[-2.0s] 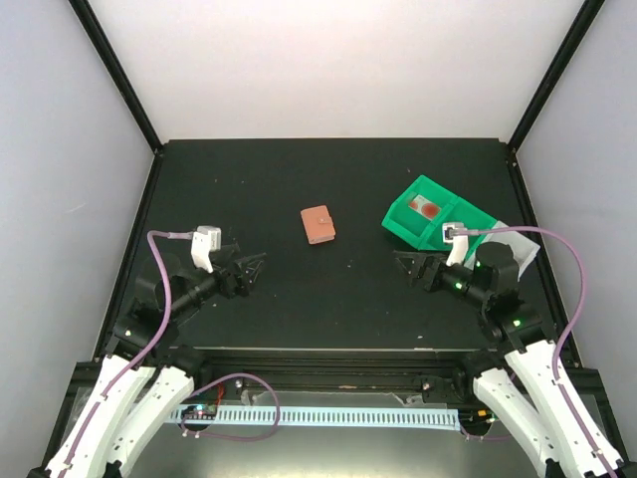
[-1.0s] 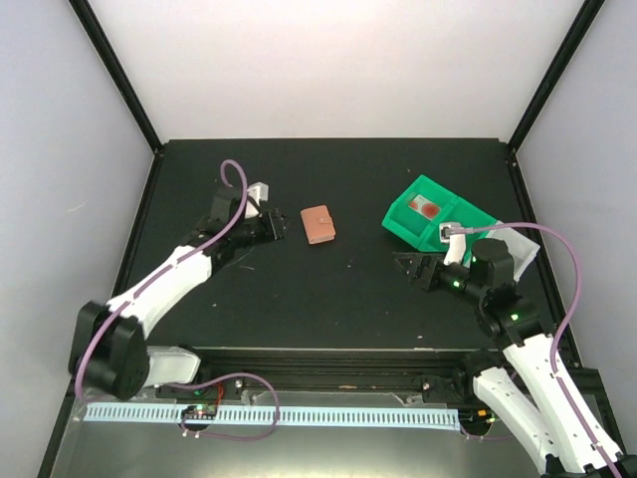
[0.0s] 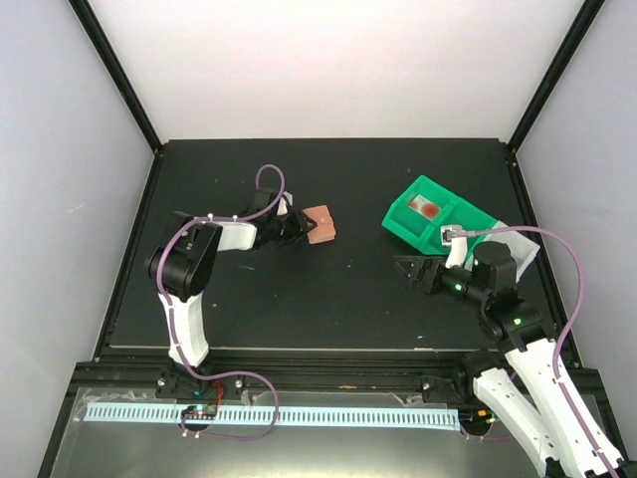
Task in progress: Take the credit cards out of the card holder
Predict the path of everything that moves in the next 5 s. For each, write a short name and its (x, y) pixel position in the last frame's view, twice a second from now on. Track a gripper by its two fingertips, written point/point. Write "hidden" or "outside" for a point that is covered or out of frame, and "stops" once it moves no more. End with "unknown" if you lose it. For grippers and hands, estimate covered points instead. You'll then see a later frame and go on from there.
salmon leather card holder: (317, 224) (317, 225) (315, 246) (315, 283) (315, 286) (311, 291) (310, 294) (310, 294) (312, 295) (311, 300) (307, 298)
left gripper: (317, 223)/(313, 229) (312, 227)/(309, 230) (307, 246)/(305, 249) (305, 283)/(303, 286) (306, 286)/(304, 289) (304, 290)/(302, 293) (303, 293)/(301, 296) stops
right gripper: (392, 256)/(400, 272) (395, 257)/(402, 273) (396, 265)/(402, 280) (378, 280)/(382, 290) (335, 286)/(336, 296) (316, 287)/(318, 294) (309, 288)/(311, 293) (319, 291)/(320, 296) (331, 297)/(332, 302) (335, 296)/(336, 303) (321, 285)/(322, 292)

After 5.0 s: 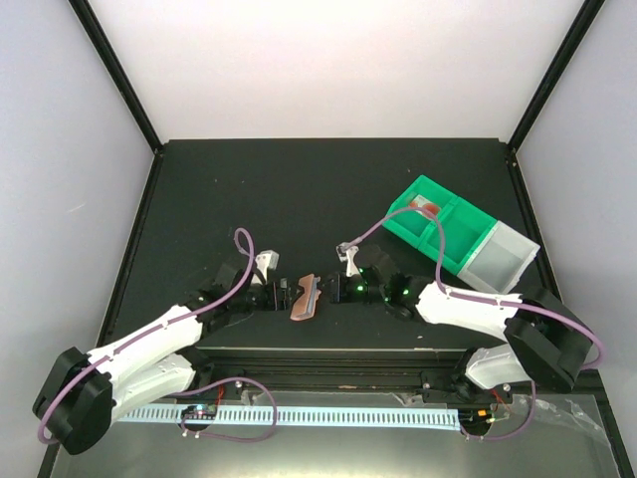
salmon leather card holder: (307, 298) (304, 297) (303, 297) (310, 298) (320, 301) (327, 306) stops
left gripper: (304, 289)/(300, 298) (303, 290)/(298, 298) (300, 294)/(296, 300) (295, 297)/(293, 301) (300, 298)/(298, 301) (306, 303)/(304, 306) stops
right gripper: (320, 284)/(321, 292) (316, 283)/(319, 290) (320, 283)/(322, 290) (336, 288)/(337, 295) (345, 296)/(347, 303) (334, 297)/(337, 302) (333, 295)/(335, 301) (331, 294)/(334, 299) (325, 292)/(327, 298) (316, 293)/(318, 298) (312, 297)/(314, 301)

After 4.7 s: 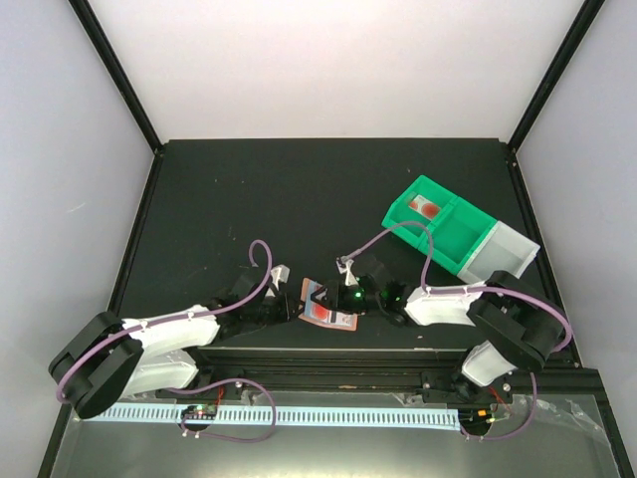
white card with red circles: (320, 303) (316, 303) (315, 304) (315, 304) (315, 304) (320, 302) (330, 298) (334, 303) (330, 320) (327, 319) (324, 292)
left gripper: (306, 304)/(304, 310) (304, 301)/(302, 306) (305, 302)/(303, 307) (308, 309)/(306, 313) (307, 311)/(305, 315) (308, 311)/(306, 314) (311, 307)/(309, 310) (315, 300)/(313, 304) (314, 309)/(313, 313) (314, 310)/(313, 314) (310, 289)/(309, 293)
right gripper: (311, 296)/(313, 300) (314, 298)/(316, 302) (316, 299)/(318, 303) (317, 299)/(319, 303) (316, 298)/(318, 302) (323, 298)/(325, 301) (332, 293)/(334, 296) (339, 298)/(340, 301) (335, 314)/(336, 317) (333, 317)/(334, 320) (333, 301)/(334, 304)

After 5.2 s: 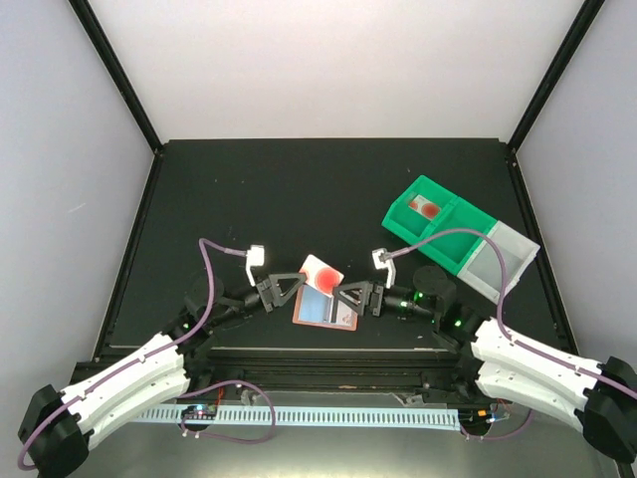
white card with red circles: (321, 276) (315, 260) (314, 256) (316, 257) (359, 233) (413, 209) (424, 206) stops
left gripper: (307, 275)/(306, 278) (300, 262)/(299, 265) (297, 260)/(296, 263) (297, 261)/(296, 265) (303, 274)/(301, 282) (309, 292)/(306, 297) (308, 299)/(306, 303) (305, 297)/(303, 302) (304, 297)/(302, 302) (305, 298)/(303, 303) (309, 307)/(308, 311)
right gripper: (332, 289)/(333, 292) (325, 275)/(326, 278) (320, 268)/(321, 271) (323, 266)/(324, 269) (363, 243)/(365, 247) (411, 213)/(413, 217) (413, 204)/(416, 208) (414, 197)/(418, 202) (419, 192)/(424, 200) (420, 191)/(425, 200) (421, 187)/(426, 195)

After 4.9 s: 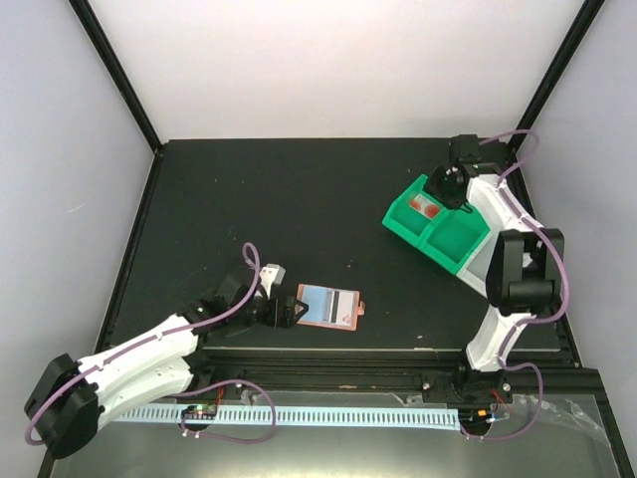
left gripper: (309, 306)/(308, 310) (313, 313)/(312, 317) (312, 315)/(311, 318) (312, 311)/(310, 314) (314, 309)/(313, 312) (318, 310)/(317, 313) (323, 313)/(321, 316) (325, 312)/(324, 315) stops
right gripper: (423, 185)/(428, 193) (409, 201)/(414, 208) (367, 255)/(371, 263) (335, 294)/(338, 300) (335, 303)/(337, 307) (342, 301)/(344, 306) stops

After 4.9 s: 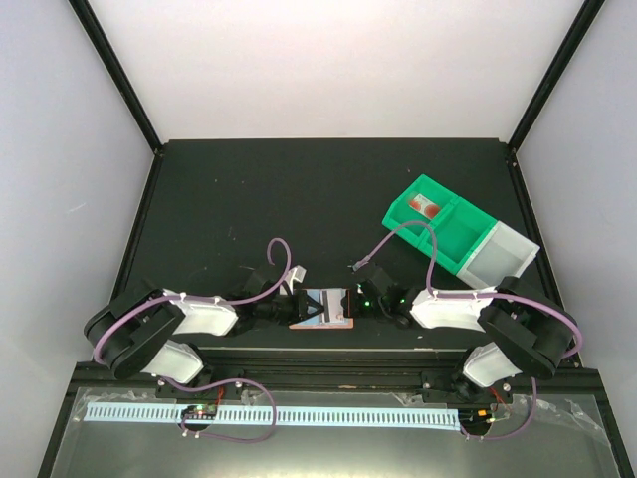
white card with black stripe: (333, 307) (333, 307) (331, 307) (329, 307) (328, 307) (326, 307) (325, 307) (325, 307) (323, 306) stops
left gripper: (324, 308)/(323, 311) (323, 308)/(322, 311) (323, 306)/(322, 310) (321, 307)/(320, 311) (318, 309)/(317, 312) (315, 309)/(315, 312) (315, 307)/(314, 311) (317, 305)/(316, 309) (314, 303)/(313, 306) stops

